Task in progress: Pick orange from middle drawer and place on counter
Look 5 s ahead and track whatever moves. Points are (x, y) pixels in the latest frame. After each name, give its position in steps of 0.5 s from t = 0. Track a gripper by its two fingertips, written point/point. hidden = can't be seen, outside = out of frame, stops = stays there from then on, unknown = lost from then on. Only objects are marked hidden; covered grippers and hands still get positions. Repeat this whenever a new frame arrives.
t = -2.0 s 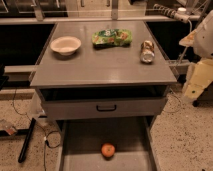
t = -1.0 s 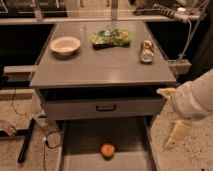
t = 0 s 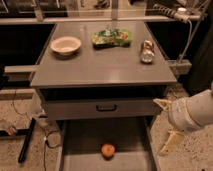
robot gripper: (153, 100)/(160, 154) (148, 107)/(153, 156) (143, 113)/(145, 157) (139, 119)/(139, 159) (135, 123)/(134, 162) (131, 128)/(129, 165) (126, 130)/(122, 167) (122, 131)/(117, 167) (118, 133)/(113, 168) (113, 134)/(109, 170) (110, 135)/(107, 170)

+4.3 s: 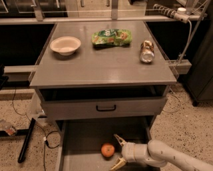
orange: (108, 150) (108, 150) (108, 151) (107, 152) (107, 152) (109, 151) (114, 146) (121, 136) (129, 124) (136, 112) (135, 108)
robot gripper: (114, 134)/(110, 170) (111, 135)/(108, 170) (108, 137)/(106, 167) (106, 142)/(104, 161) (105, 143)/(103, 159) (107, 142)/(104, 158) (112, 136)/(109, 152) (119, 126)/(116, 143) (126, 114)/(123, 132) (133, 101)/(130, 120) (131, 97)/(130, 117)

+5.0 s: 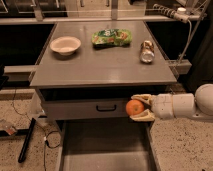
orange: (135, 108) (127, 101) (119, 89) (112, 75) (105, 60) (105, 58) (105, 56) (106, 56) stops
robot gripper: (131, 97)/(130, 117) (122, 89)/(122, 111) (114, 77)/(115, 99) (108, 63)/(107, 84) (102, 49)/(99, 69) (103, 47)/(97, 65) (105, 46)/(97, 62) (107, 46)/(98, 60) (108, 47)/(98, 61) (108, 47)/(98, 61) (112, 42)/(98, 67)

